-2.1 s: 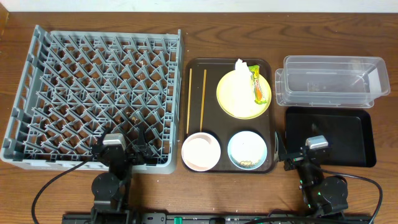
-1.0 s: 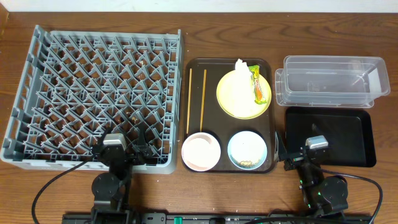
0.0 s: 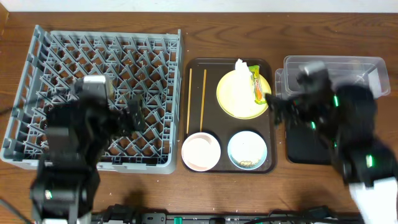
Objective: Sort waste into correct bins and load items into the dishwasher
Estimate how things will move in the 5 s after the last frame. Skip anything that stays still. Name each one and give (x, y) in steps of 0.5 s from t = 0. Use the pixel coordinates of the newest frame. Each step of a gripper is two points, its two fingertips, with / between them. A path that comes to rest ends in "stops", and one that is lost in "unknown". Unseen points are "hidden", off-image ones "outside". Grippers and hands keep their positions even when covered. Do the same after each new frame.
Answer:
green and orange snack wrapper: (257, 85) (257, 85) (257, 85) (265, 84) (295, 78) (317, 92) (322, 95) stops
white paper napkin: (243, 88) (243, 88) (243, 88) (243, 88) (243, 88) (243, 88) (243, 88) (245, 94) (271, 90) (313, 86) (317, 85)
left gripper: (139, 96)/(142, 128) (148, 93)/(148, 119) (151, 90)/(151, 115) stops
right gripper: (266, 95)/(275, 121) (239, 76)/(250, 95) (250, 86)/(264, 85) (261, 85)/(266, 85) (289, 70)/(294, 75) (306, 61)/(318, 79) (252, 71)/(259, 86) (241, 88)/(246, 91) (269, 80)/(273, 82) (316, 68)/(323, 77) (298, 69)/(313, 93)

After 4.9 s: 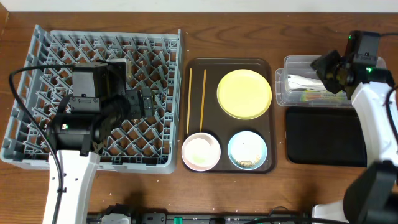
white cup: (200, 151) (200, 151) (200, 151) (200, 151) (203, 143) (215, 86) (200, 93) (194, 99) (192, 95) (186, 91) (145, 100)
left gripper: (151, 89)/(151, 114) (151, 89)/(151, 114) (160, 93)/(160, 117) (152, 93)/(155, 115) (145, 90)/(146, 111) (167, 83)/(163, 88) (193, 101)/(182, 87) (199, 105)/(184, 88) (200, 104)/(184, 87) (190, 98)/(177, 85) (150, 100)/(139, 99)
right gripper: (312, 63)/(330, 89) (244, 93)/(246, 109) (227, 113)/(233, 129) (210, 134)/(219, 145) (208, 133)/(216, 141) (225, 80)/(229, 85) (218, 79)/(219, 85) (209, 82)/(210, 89) (206, 77)/(210, 87) (208, 67)/(215, 87) (221, 75)/(219, 89)

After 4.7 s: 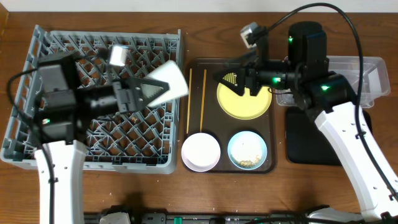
white cup: (166, 83) (127, 114) (91, 143) (96, 143) (100, 146) (100, 146) (100, 146) (100, 147) (100, 147) (100, 147) hidden
left gripper: (169, 87)/(159, 80) (134, 111)/(121, 116) (101, 134)/(86, 149) (104, 129)/(84, 153) (104, 123)/(81, 157) (105, 130)/(86, 152) (103, 132)/(85, 152) (100, 133)/(85, 151) (128, 122)/(119, 144) (167, 114)/(165, 136) (170, 113)/(168, 134)
right gripper: (223, 62)/(214, 77) (219, 86)/(223, 100) (216, 108)/(231, 121) (216, 108)/(231, 121) (216, 107)/(232, 121) (217, 105)/(233, 119) (216, 105)/(231, 119) (214, 106)/(229, 120) (218, 101)/(229, 117) (226, 101)/(229, 118) (228, 121)/(235, 131)

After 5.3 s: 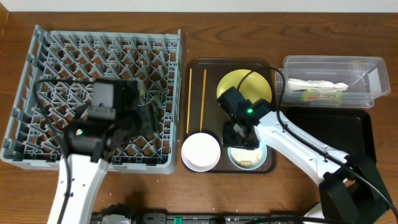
light blue bowl: (248, 150) (249, 149) (253, 143) (256, 129) (294, 119) (306, 117) (308, 117) (310, 117) (309, 119) (307, 119) (294, 122)
rice and food scraps: (248, 154) (249, 153) (253, 147) (255, 132) (297, 125) (310, 138) stops
right gripper: (228, 142)/(241, 143) (231, 141)/(239, 143) (235, 137)/(241, 140) (240, 124)/(246, 127) (282, 112)/(287, 116) (301, 114)/(306, 112) (306, 116)/(310, 113) (307, 115)/(311, 112) (307, 116)/(311, 113) (304, 117)/(308, 114) (287, 120)/(291, 117)

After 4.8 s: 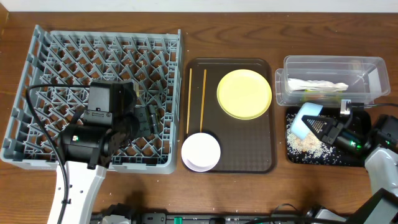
light blue bowl: (306, 121) (270, 124) (257, 132) (244, 139) (248, 141) stops
wooden chopstick: (203, 101) (203, 101) (203, 101) (203, 101) (203, 101) (203, 101) (200, 98) (182, 94) (165, 99) stops
left gripper: (155, 106)/(157, 130) (155, 103)/(157, 128) (171, 96)/(172, 119) (187, 89)/(186, 111) (194, 93)/(204, 100) (199, 96)/(208, 97) (198, 93)/(203, 94) (180, 88)/(185, 89) (163, 91)/(169, 92) (169, 93)/(177, 95) (185, 92)/(198, 95)
right gripper: (302, 118)/(306, 115) (258, 124)/(262, 121) (254, 110)/(258, 116) (251, 95)/(254, 111) (259, 93)/(262, 108) stops

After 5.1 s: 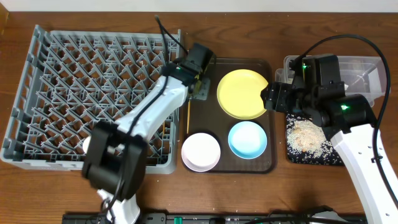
wooden chopstick: (189, 101) (189, 101) (189, 101) (189, 101) (189, 101) (188, 101) (200, 101) (202, 100) (185, 95) (164, 89) (159, 102)
left gripper: (188, 91)/(203, 95) (187, 95)/(201, 98) (187, 95)/(201, 98) (187, 96)/(201, 99) (188, 98)/(203, 102) (188, 100)/(204, 104) (198, 101)/(205, 103) (200, 101)/(205, 103) (183, 94)/(188, 95) (162, 84)/(167, 85) (157, 100)/(163, 101)

